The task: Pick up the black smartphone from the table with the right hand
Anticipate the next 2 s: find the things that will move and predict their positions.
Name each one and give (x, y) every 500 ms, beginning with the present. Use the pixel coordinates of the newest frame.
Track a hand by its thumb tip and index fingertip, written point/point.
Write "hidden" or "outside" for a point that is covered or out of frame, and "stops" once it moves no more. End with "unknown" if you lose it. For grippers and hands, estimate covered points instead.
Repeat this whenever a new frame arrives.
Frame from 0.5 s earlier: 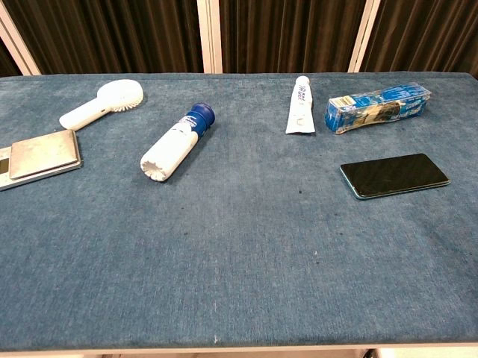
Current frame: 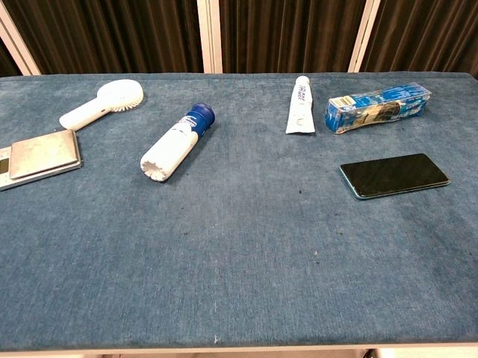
right robot hand: outside (422, 201)/(394, 152) (405, 198)/(382, 160) (402, 187)/(379, 162) (396, 181)/(374, 172)

